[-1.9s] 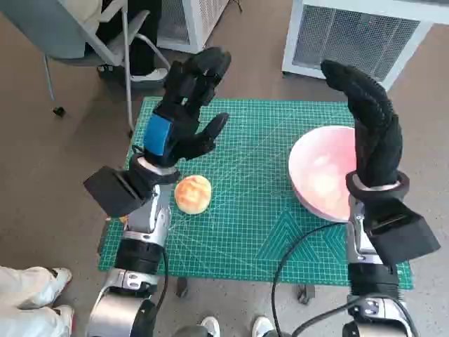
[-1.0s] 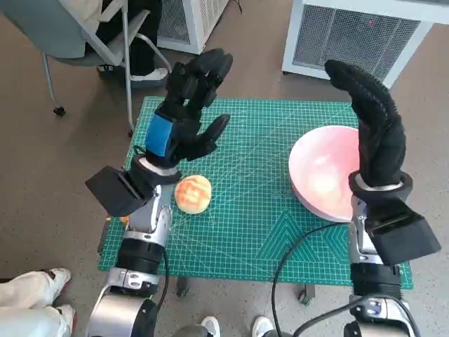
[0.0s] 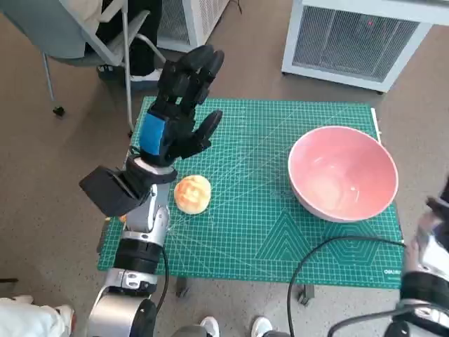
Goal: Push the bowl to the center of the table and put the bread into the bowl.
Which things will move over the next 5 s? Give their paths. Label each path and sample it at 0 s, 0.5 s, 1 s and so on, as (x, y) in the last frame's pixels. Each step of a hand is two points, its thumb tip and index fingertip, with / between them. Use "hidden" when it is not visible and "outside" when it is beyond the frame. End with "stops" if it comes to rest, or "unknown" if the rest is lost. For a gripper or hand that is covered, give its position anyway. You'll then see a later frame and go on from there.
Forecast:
pink bowl: (342, 173) (342, 173) (342, 173) (337, 170) (322, 164) (302, 164) (282, 164) (270, 163) stops
left: (220, 112)/(222, 53) (217, 110)/(218, 49) (214, 108)/(215, 47) (210, 108)/(210, 47) (204, 110)/(204, 48) (194, 111)/(191, 50) (184, 112)/(179, 52) (178, 111)/(172, 52) (160, 107)/(156, 48) (131, 119)/(135, 59) (116, 157)/(137, 100)
right: outside outside outside (442, 145)/(420, 131) (424, 127)/(392, 119) (400, 118)/(369, 112) (375, 108)/(345, 104) (359, 102)/(329, 100) (363, 83)/(331, 78) (371, 65)/(321, 43) (364, 82)/(294, 42)

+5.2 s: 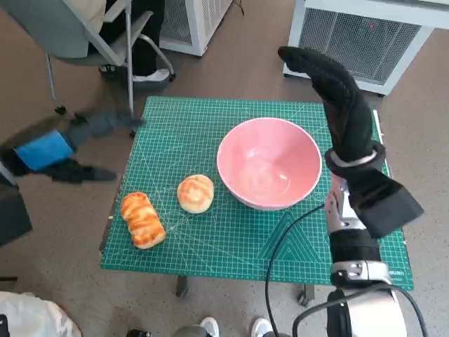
long ridged bread: (140, 222) (140, 222) (140, 222) (140, 222) (141, 221) (143, 218) (140, 207) (147, 167) (176, 124) (221, 126) (267, 129)
left: (115, 176)/(143, 122) (113, 206)/(152, 160) (112, 232)/(159, 193) (117, 243)/(164, 207) (128, 247)/(171, 214) (136, 240)/(171, 218) (131, 229)/(164, 209) (133, 187)/(173, 166) (159, 146)/(205, 123) (207, 149)/(250, 128) (255, 152)/(295, 134)
right: (358, 95)/(282, 51) (357, 96)/(280, 51) (356, 97)/(280, 51) (358, 97)/(283, 53) (365, 98)/(287, 55) (366, 99)/(288, 56) (365, 101)/(288, 59) (368, 103)/(292, 60) (375, 104)/(299, 58) (388, 108)/(310, 58) (401, 113)/(321, 58)

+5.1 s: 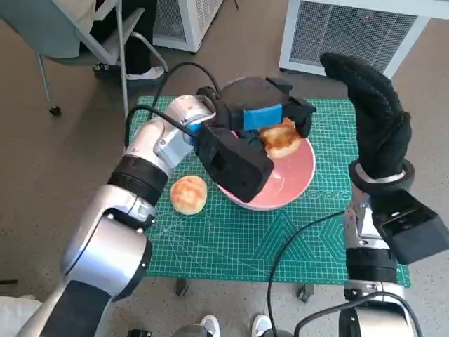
long ridged bread: (276, 129) (279, 148) (271, 170) (254, 176) (265, 175) (257, 177) stops
left: (265, 153)/(304, 136) (262, 154)/(309, 132) (251, 153)/(302, 114) (225, 151)/(271, 104) (193, 160)/(234, 113) (183, 178)/(224, 137) (184, 193)/(223, 156) (184, 200)/(223, 163) (182, 200)/(220, 162) (180, 201)/(216, 163) (179, 203)/(214, 167)

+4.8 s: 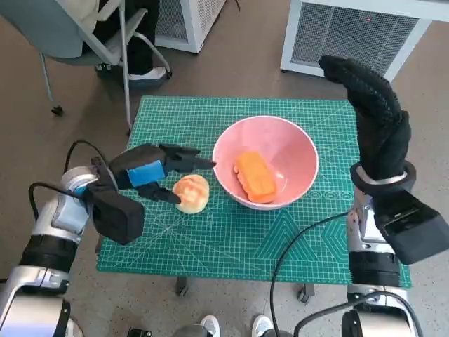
round bread bun: (192, 194) (192, 193) (192, 192) (191, 191) (188, 192) (184, 190) (194, 151) (229, 119) (264, 123) (273, 141) (281, 159)
left: (180, 201)/(215, 164) (179, 206)/(213, 171) (179, 211)/(212, 178) (179, 214)/(210, 184) (182, 209)/(206, 186) (182, 204)/(202, 184) (191, 166)/(208, 141) (225, 137)/(244, 110) (260, 136)/(285, 108) (269, 143)/(299, 106) (277, 149)/(312, 104)
right: (405, 113)/(323, 60) (405, 112)/(323, 60) (404, 111)/(323, 60) (404, 110)/(323, 60) (403, 111)/(321, 61) (402, 111)/(321, 61) (401, 111)/(321, 61) (400, 110)/(319, 61) (402, 109)/(321, 59) (409, 111)/(327, 57) (417, 112)/(334, 55)

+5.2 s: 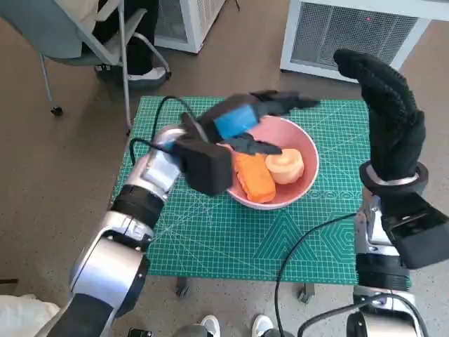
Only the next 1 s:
left: (281, 151)/(318, 103) (267, 123)/(289, 71) (254, 96)/(260, 39)
right: (420, 113)/(337, 54) (424, 106)/(340, 45) (429, 100)/(343, 36)

